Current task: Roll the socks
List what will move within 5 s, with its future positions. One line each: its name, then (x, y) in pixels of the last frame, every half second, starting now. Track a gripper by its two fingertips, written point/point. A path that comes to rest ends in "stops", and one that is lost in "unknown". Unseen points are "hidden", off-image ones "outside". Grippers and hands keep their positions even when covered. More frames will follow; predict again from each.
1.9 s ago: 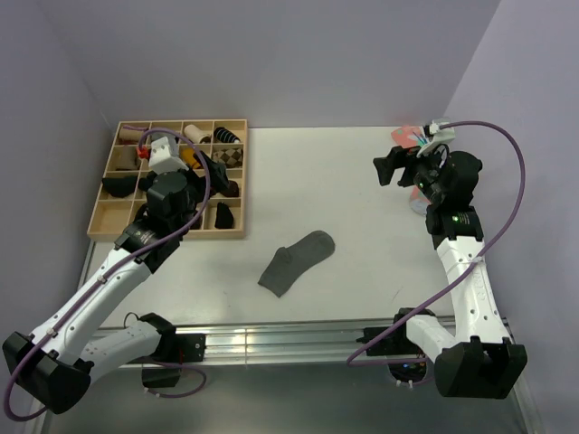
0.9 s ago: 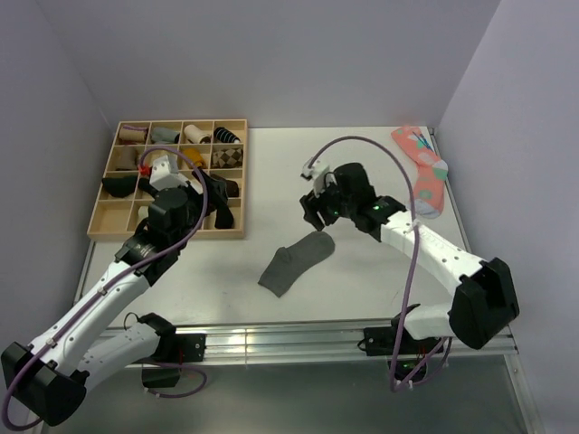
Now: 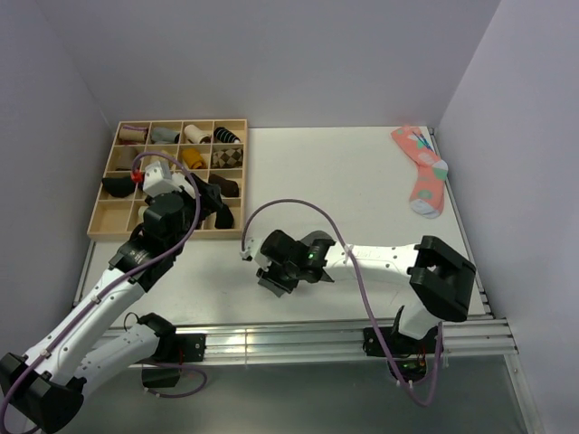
grey sock pair: (297, 260) (297, 260) (297, 260) (298, 259) (304, 256) (310, 254) (313, 252) (315, 250) stops
robot's left gripper: (191, 199)/(216, 186) (176, 198)/(202, 181) (174, 197)/(200, 181) (172, 197)/(199, 180) (183, 202)/(206, 189) (223, 217)/(237, 215) (269, 254)/(282, 261) (279, 266)/(289, 274) (284, 265)/(293, 272) (288, 263)/(294, 267) (295, 266)/(295, 266)
robot's right gripper: (278, 285)/(281, 278) (267, 291)/(269, 285) (266, 291)/(269, 283) (267, 288)/(269, 282) (275, 278)/(276, 277) (291, 279)/(292, 279) (296, 278)/(297, 278) (299, 276)/(299, 276) stops

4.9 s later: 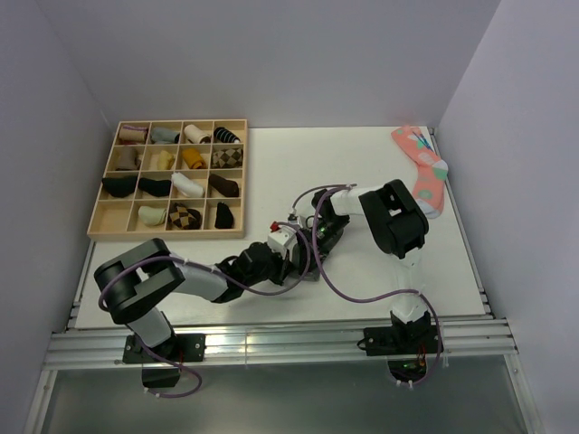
grey sock pair: (316, 249) (315, 246) (314, 244) (315, 242) (316, 240) stops
robot's left gripper: (294, 266)/(294, 266) (299, 264)/(299, 264) (299, 263)/(299, 263) (300, 262)/(300, 262) (305, 260)/(305, 260) stops
robot's right gripper: (301, 275)/(301, 275) (300, 269)/(304, 268) (312, 240)/(316, 239) (329, 241)/(331, 237) (322, 274)/(322, 269) (319, 271)/(319, 270) (316, 266)/(316, 265) (317, 264)/(318, 262) (317, 255)/(319, 250) stops

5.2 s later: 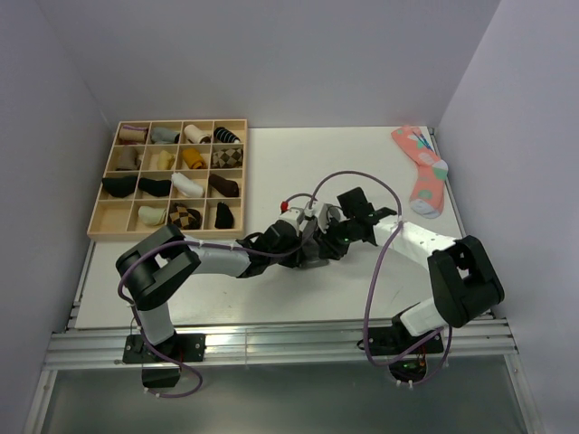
robot's left gripper: (305, 257)/(305, 257) (306, 259)/(306, 259) (307, 259)/(307, 259) (307, 259)/(307, 259) (307, 259)/(307, 259) (307, 259)/(307, 259) (309, 258)/(309, 258) (309, 258)/(309, 258) (309, 261)/(309, 261) (292, 264)/(295, 264) (300, 261)/(307, 265)
robot's right gripper: (321, 256)/(323, 250) (324, 255)/(327, 249) (326, 258)/(328, 252) (327, 255)/(330, 249) (330, 256)/(333, 251) (329, 262)/(332, 256) (327, 262)/(330, 256) (326, 258)/(328, 255) (329, 254)/(330, 253) stops

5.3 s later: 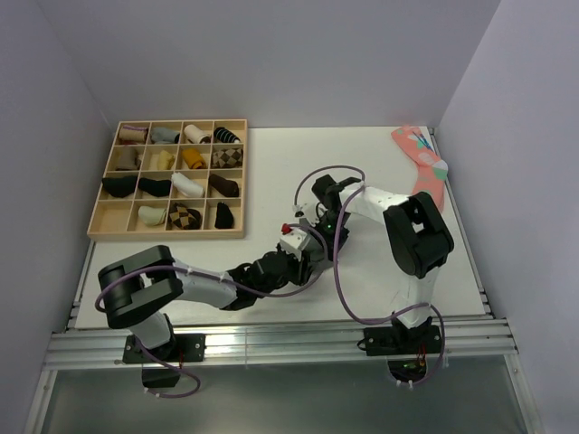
grey sock pair: (320, 241) (320, 241) (320, 241) (320, 241) (320, 241) (320, 241) (320, 242) (320, 245) (322, 249) (323, 253) (324, 257)
robot's left gripper: (308, 257)/(317, 263) (319, 262)/(327, 269) (318, 264)/(326, 270) (318, 263)/(324, 269) (315, 264)/(322, 270) (315, 265)/(324, 271) (319, 265)/(322, 267) (324, 272)/(324, 272) (324, 278)/(324, 278) (323, 280)/(323, 280) (323, 285)/(323, 285)
robot's right gripper: (331, 259)/(331, 259) (331, 259)/(331, 259) (331, 259)/(331, 259) (330, 259)/(331, 259) (330, 260)/(330, 260) (330, 260)/(330, 260) (330, 261)/(331, 260) (332, 260)/(336, 256) (343, 235)/(348, 231) (347, 256)/(349, 250) (343, 285)/(342, 274)

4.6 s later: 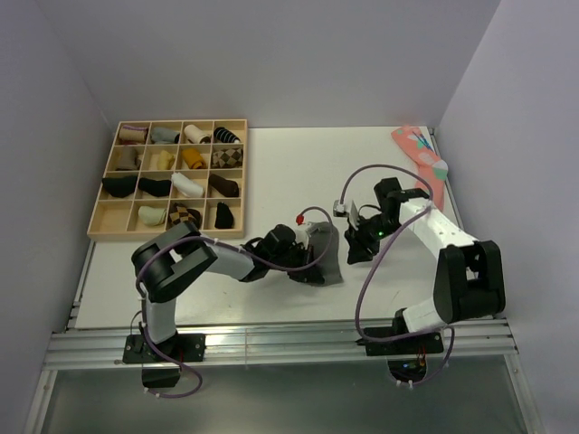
robot's left gripper: (323, 281)/(323, 281) (323, 286)/(323, 286) (322, 287)/(322, 287) (323, 287)/(323, 287) (318, 281)/(320, 280) (301, 270)/(308, 269) (306, 269)/(315, 274) (320, 266)/(331, 276) (321, 270)/(330, 277) (328, 275)/(328, 275) (324, 279)/(324, 279)
robot's right gripper: (348, 262)/(349, 254) (340, 286)/(339, 275) (334, 288)/(333, 277) (331, 288)/(331, 283) (331, 280)/(332, 279) (336, 273)/(336, 272) (338, 274)/(339, 273) (338, 276)/(339, 275) (338, 276)/(339, 275) (337, 277)/(340, 274) (335, 259)/(341, 252)

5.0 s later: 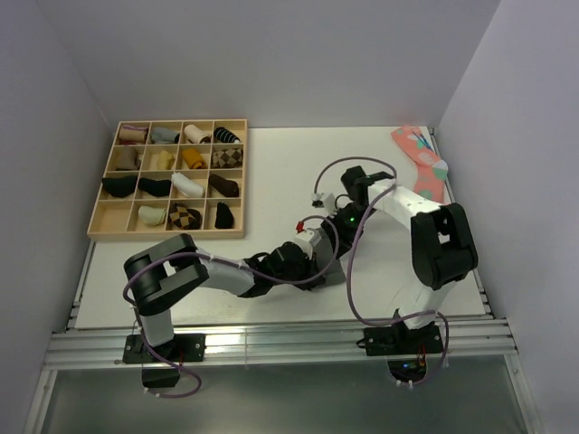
grey sock pair: (326, 256) (320, 257) (320, 260) (318, 262) (318, 263) (317, 263) (317, 265) (319, 268) (323, 269) (325, 271) (327, 271)
robot's left gripper: (323, 279)/(323, 279) (316, 279)/(316, 279) (314, 282)/(314, 282) (315, 285)/(315, 285) (313, 285)/(313, 285) (313, 286)/(313, 286) (306, 285)/(310, 283) (290, 273)/(299, 271) (291, 271)/(301, 274) (299, 282)/(310, 290) (313, 276)/(325, 286)
robot's right gripper: (336, 257)/(342, 249) (346, 259)/(350, 248) (335, 287)/(334, 272) (327, 287)/(325, 274) (326, 293)/(324, 280) (324, 286)/(323, 282) (322, 287)/(322, 284) (324, 289)/(324, 286) (329, 287)/(329, 285) (332, 288)/(332, 287) (332, 289)/(332, 288)

